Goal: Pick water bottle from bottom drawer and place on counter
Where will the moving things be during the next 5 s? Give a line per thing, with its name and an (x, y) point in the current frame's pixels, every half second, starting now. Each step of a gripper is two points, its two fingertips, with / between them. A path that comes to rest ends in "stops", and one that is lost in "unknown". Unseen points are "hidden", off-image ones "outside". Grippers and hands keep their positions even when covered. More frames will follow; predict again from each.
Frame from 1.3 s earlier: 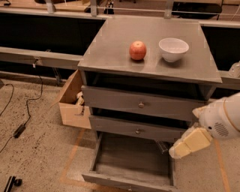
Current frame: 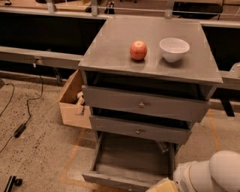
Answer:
robot gripper: (144, 190)/(178, 166) outside outside (138, 190)/(163, 175) (139, 190)/(164, 172) (138, 187)/(164, 167) (138, 181)/(163, 162) (139, 176)/(164, 158) (140, 169)/(164, 153) (140, 169)/(164, 154) (140, 167)/(163, 152)

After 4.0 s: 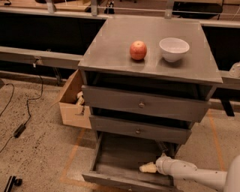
robot gripper: (140, 169)/(164, 153) (140, 169)/(164, 154) (140, 167)/(163, 152) (140, 164)/(163, 149) (140, 159)/(164, 145) (143, 155)/(166, 143) (144, 152)/(166, 141) (146, 150)/(165, 141) (149, 148)/(162, 143) (149, 148)/(161, 143) (153, 148)/(164, 143)

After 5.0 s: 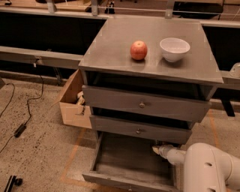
clear plastic water bottle: (159, 141) (161, 139) (162, 142) (161, 151) (158, 169) (156, 174) (154, 170) (150, 157) (150, 148) (150, 145) (153, 142)
robot gripper: (153, 148)/(164, 143) (156, 145)/(166, 142) (157, 149)/(168, 145) (157, 160)/(168, 155) (156, 182)/(168, 176) (155, 187)/(167, 180) (154, 184)/(164, 175) (153, 171)/(160, 160) (154, 161)/(160, 150) (156, 158)/(160, 146) (161, 154)/(163, 141)

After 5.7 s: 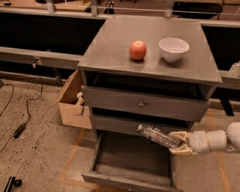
clear plastic water bottle: (159, 137) (162, 136) (165, 131) (165, 117) (163, 112) (169, 95) (174, 80) (175, 64) (174, 54) (171, 60) (169, 62)
robot gripper: (170, 150)/(169, 134) (176, 150)/(173, 132) (181, 144)/(176, 125) (181, 130)/(176, 110) (179, 125)/(174, 105) (185, 107)/(179, 88) (190, 91)/(185, 73) (191, 75)/(187, 56) (189, 64)/(187, 45) (187, 70)/(183, 51) (185, 75)/(180, 56)

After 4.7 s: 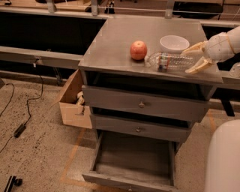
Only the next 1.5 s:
robot gripper: (186, 72)/(181, 54) (185, 76)/(179, 52) (195, 81)/(186, 45) (205, 85)/(193, 41)

